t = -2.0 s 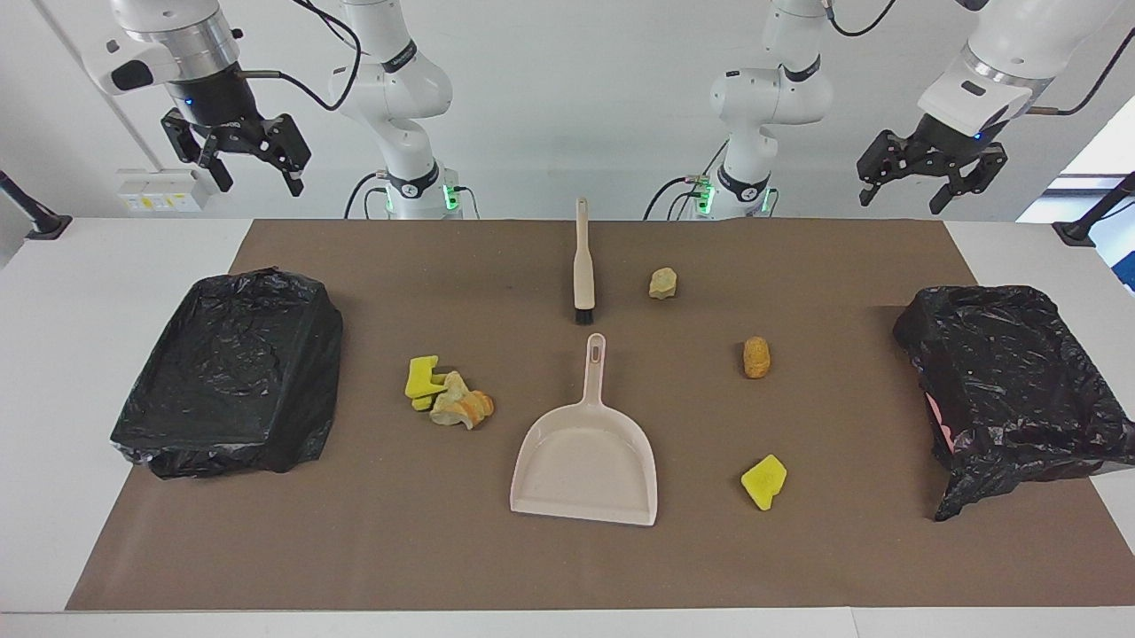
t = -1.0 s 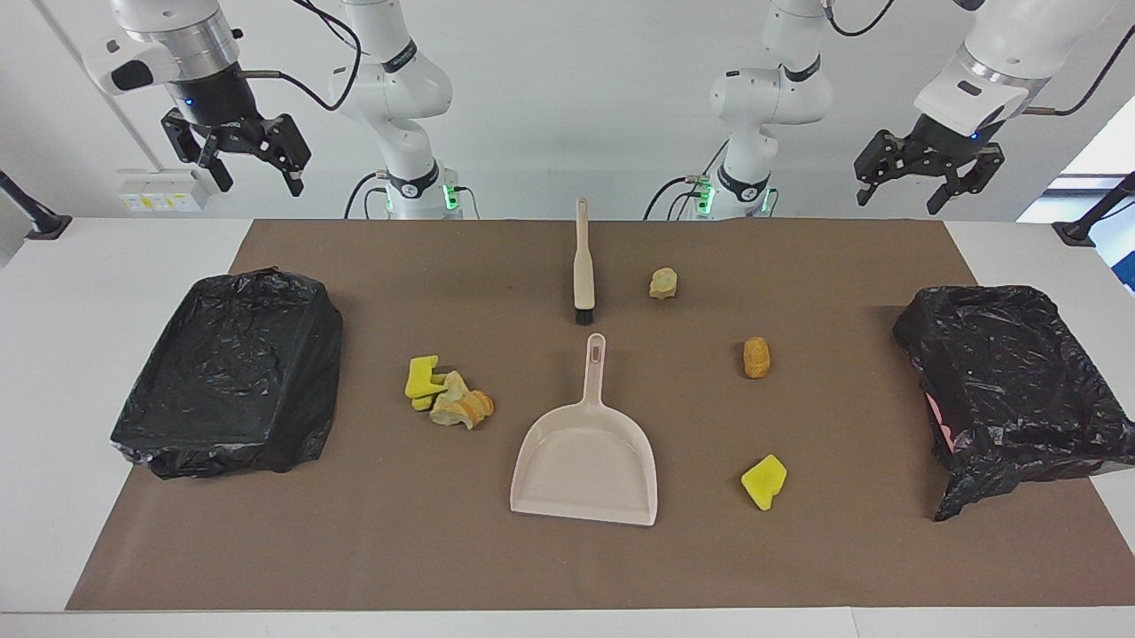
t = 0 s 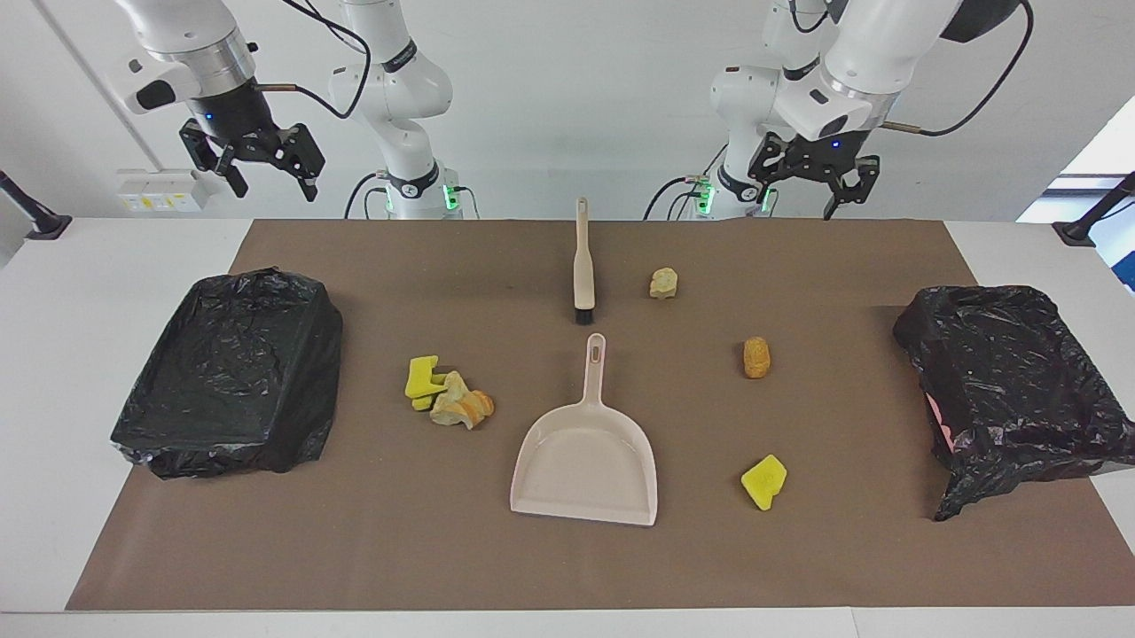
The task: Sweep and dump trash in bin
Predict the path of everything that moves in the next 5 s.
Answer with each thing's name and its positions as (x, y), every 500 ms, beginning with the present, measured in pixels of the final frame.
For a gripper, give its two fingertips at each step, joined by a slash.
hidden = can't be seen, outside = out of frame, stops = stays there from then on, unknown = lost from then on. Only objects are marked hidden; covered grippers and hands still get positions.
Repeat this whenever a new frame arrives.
beige dustpan: (585, 452) (585, 452) (585, 452) (585, 452) (585, 452) (585, 452) (585, 452) (585, 452) (585, 452) (557, 450) (577, 409)
beige hand brush with black bristles: (584, 266) (584, 266) (584, 266) (584, 266) (584, 266) (584, 266) (584, 266) (584, 266) (584, 266) (584, 264) (690, 310)
robot's left gripper: (763, 200)/(825, 214) (682, 214)/(736, 228) (630, 214)/(679, 226) (599, 228)/(644, 235) (572, 229)/(613, 233) (567, 224)/(600, 228) (570, 223)/(593, 227) (574, 223)/(595, 227) (585, 222)/(596, 224) (621, 222)/(633, 225) (694, 256)/(708, 259)
robot's right gripper: (246, 193)/(310, 197) (253, 181)/(317, 185) (304, 270)/(363, 271) (401, 355)/(453, 361) (501, 357)/(550, 367) (533, 352)/(582, 362) (559, 349)/(606, 359) (563, 359)/(609, 369) (576, 365)/(595, 369) (560, 373)/(577, 372) (521, 344)/(536, 334)

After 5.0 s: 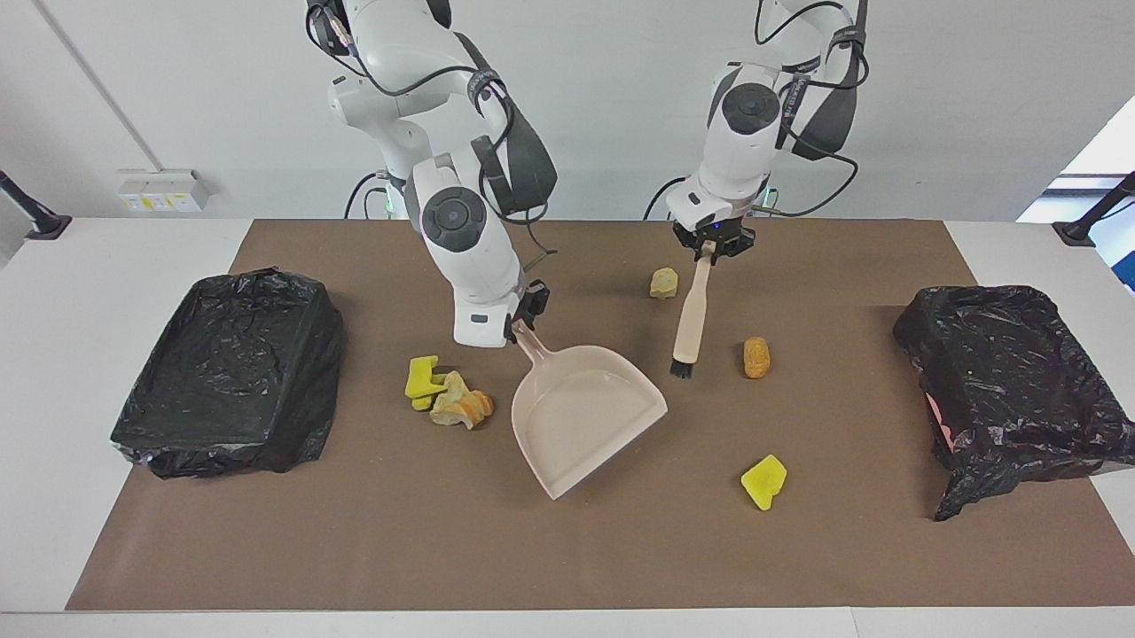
beige dustpan: (578, 408) (578, 347) (573, 347) (570, 346) (568, 346) (579, 344) stops
beige hand brush with black bristles: (693, 312) (759, 381) (810, 441) (807, 465) (803, 489) (775, 463) (711, 404) (661, 349) (672, 321) (734, 321) (790, 321)
yellow sponge wedge: (764, 480) (764, 480) (764, 480) (764, 480) (764, 480) (746, 463) (684, 405) (628, 357) (622, 353) stops
robot's left gripper: (696, 258)/(710, 261) (772, 324)/(787, 329) (825, 377)/(842, 383) (837, 412)/(853, 419) (822, 425)/(838, 432) (800, 400)/(814, 408) (742, 351)/(754, 359) (688, 300)/(699, 307) (700, 264)/(713, 270) (773, 260)/(788, 260) (777, 271)/(790, 268)
robot's right gripper: (518, 342)/(533, 332) (501, 318)/(508, 303) (494, 328)/(500, 313) (495, 323)/(500, 309) (492, 321)/(498, 307) (506, 317)/(512, 304) stops

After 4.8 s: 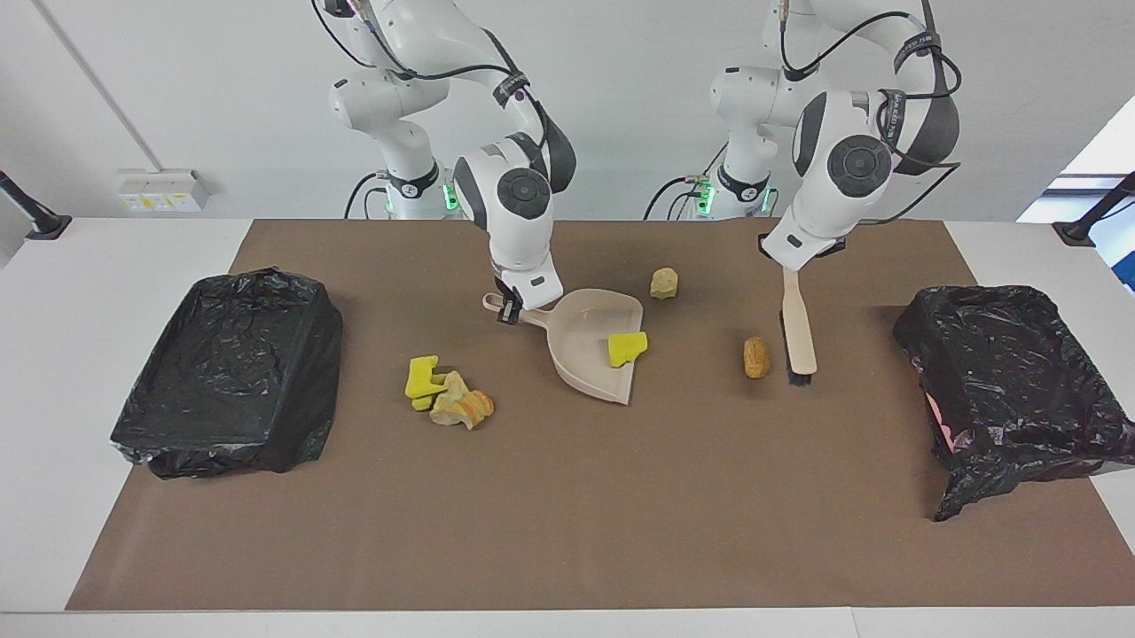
beige hand brush with black bristles: (796, 321) (781, 322) (719, 311) (642, 289) (652, 264) (682, 240) (694, 231) (680, 237) (662, 249) (669, 291) (653, 313)
yellow sponge wedge: (626, 347) (626, 347) (616, 348) (596, 348) (585, 347) stops
orange-brown nugget: (755, 356) (755, 356) (704, 351) (625, 341) (615, 337) (617, 337) (617, 337) (617, 337) (617, 337) (617, 337) (608, 339)
pale bread chunk: (663, 284) (663, 284) (663, 284) (663, 284) (663, 284) (663, 284) (663, 284) (663, 284) (663, 286) (656, 308) (634, 324)
robot's left gripper: (786, 266)/(799, 264) (758, 271)/(772, 269) (684, 261)/(696, 261) (631, 239)/(644, 241) (646, 199)/(659, 199) (658, 185)/(670, 181) (653, 188)/(663, 182) (625, 213)/(633, 206) (608, 241)/(613, 233) (621, 283)/(626, 274) (601, 286)/(611, 283)

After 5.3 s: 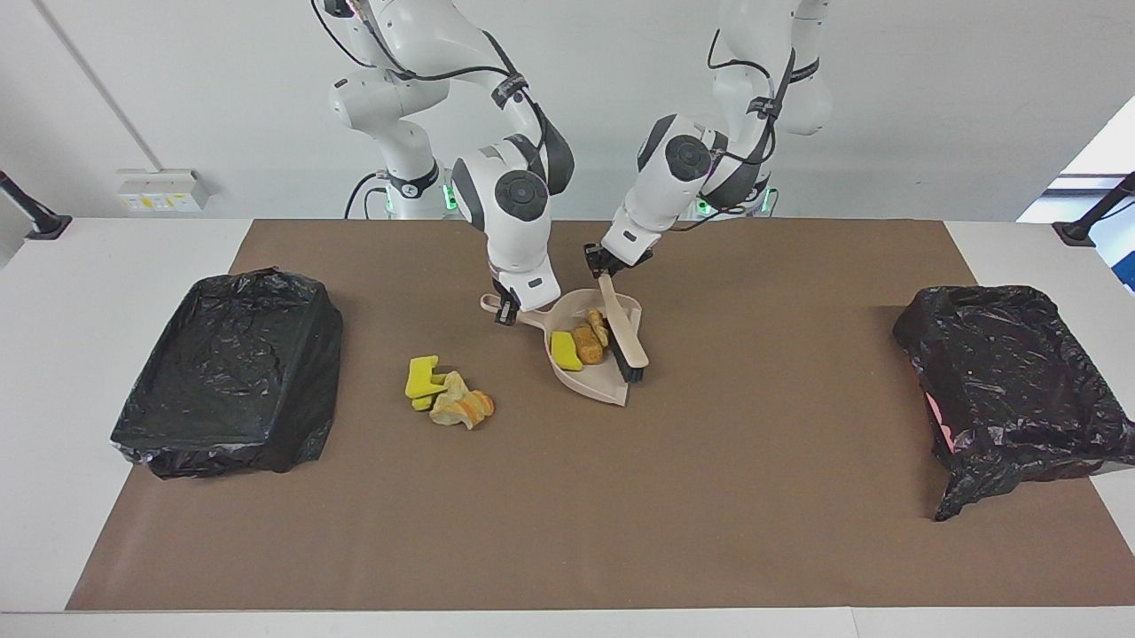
beige dustpan: (584, 340) (584, 340) (584, 340) (582, 341) (576, 345) (543, 355) (491, 365) (383, 349) (250, 320) (186, 330) (159, 330)
beige hand brush with black bristles: (621, 324) (629, 311) (645, 305) (648, 286) (638, 266) (623, 251) (602, 239) (588, 238) stops
yellow sponge wedge: (566, 351) (566, 351) (566, 351) (565, 352) (559, 355) (523, 363) (464, 372) (357, 356) (217, 327) (152, 336) (171, 345)
orange-brown nugget: (587, 344) (587, 341) (587, 340) (586, 340) (580, 344) (547, 352) (494, 361) (388, 345) (252, 316) (191, 327) (203, 330)
pale bread chunk: (599, 326) (603, 318) (610, 317) (609, 318) (604, 322) (574, 331) (526, 340) (427, 324) (296, 297) (239, 308) (234, 309)
robot's left gripper: (595, 274)/(607, 274) (619, 258)/(632, 258) (642, 254)/(654, 253) (633, 237)/(645, 235) (623, 221)/(634, 219) (604, 207)/(616, 205) (581, 196)/(592, 196) stops
robot's right gripper: (510, 321)/(515, 307) (510, 321)/(515, 307) (510, 321)/(514, 307) (509, 321)/(514, 307) (503, 324)/(508, 310) (463, 331)/(471, 316) (383, 328)/(393, 313) (280, 308)/(293, 293) (155, 279)/(169, 264) (56, 295)/(72, 280) (32, 298)/(40, 280)

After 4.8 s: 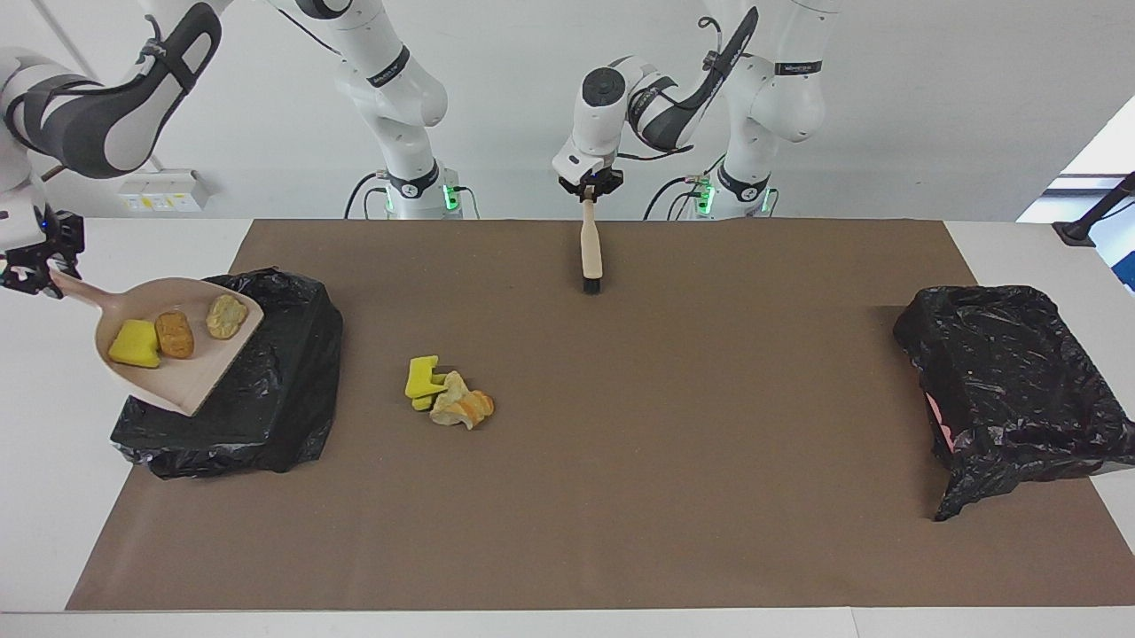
beige dustpan: (168, 337) (147, 323) (144, 328) (173, 307) (265, 333) (329, 349) (491, 396) (605, 436) stops
yellow sponge wedge: (135, 344) (214, 348) (236, 361) (234, 363) hidden (234, 363) stops
orange-brown nugget: (174, 333) (238, 326) (273, 331) (273, 331) hidden (273, 331) stops
pale bread chunk: (225, 315) (245, 301) (243, 303) (243, 303) hidden (243, 303) stops
robot's left gripper: (580, 199)/(591, 199) (577, 200)/(594, 200) (577, 220)/(618, 222) (645, 251)/(694, 256) (740, 240)/(800, 249) (823, 208)/(890, 215) (833, 209)/(899, 215) (858, 207)/(923, 212) stops
robot's right gripper: (39, 299)/(53, 283) (23, 308)/(27, 289) (15, 316)/(17, 297) (38, 257)/(51, 241) (202, 266)/(223, 254) (392, 283)/(412, 277) (529, 328)/(548, 327) (598, 351)/(616, 351) (597, 360)/(614, 360) (570, 357)/(615, 358) (553, 288)/(605, 289)

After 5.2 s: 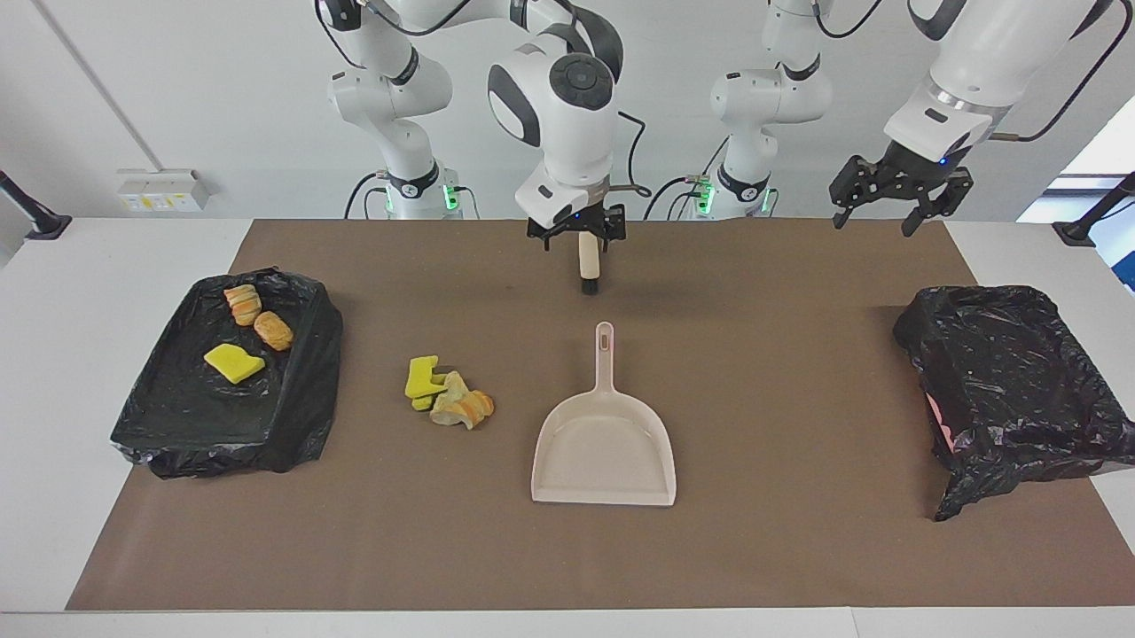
beige dustpan: (603, 440) (603, 440) (603, 440) (603, 440) (603, 440) (603, 440) (603, 442) (599, 444) (590, 428) (578, 400) (575, 387)
beige hand brush with black bristles: (589, 239) (589, 239) (589, 239) (589, 239) (589, 239) (589, 239) (588, 239) (583, 236) (525, 263) (434, 310) (393, 377)
robot's left gripper: (833, 232)/(897, 239) (783, 296)/(847, 308) (719, 334)/(780, 344) (661, 367)/(718, 372) (601, 364)/(651, 370) (580, 363)/(626, 368) (602, 374)/(619, 376) (612, 374)/(628, 379) (640, 370)/(653, 380) (633, 358)/(641, 371) (631, 349)/(638, 362)
robot's right gripper: (551, 239)/(603, 241) (561, 196)/(606, 198) (567, 188)/(608, 187) (564, 197)/(604, 196) (564, 198)/(603, 197) (576, 200)/(595, 200) (583, 200)/(593, 200) (567, 188)/(578, 189) (520, 189)/(533, 190) (433, 248)/(446, 249) (380, 318)/(394, 317)

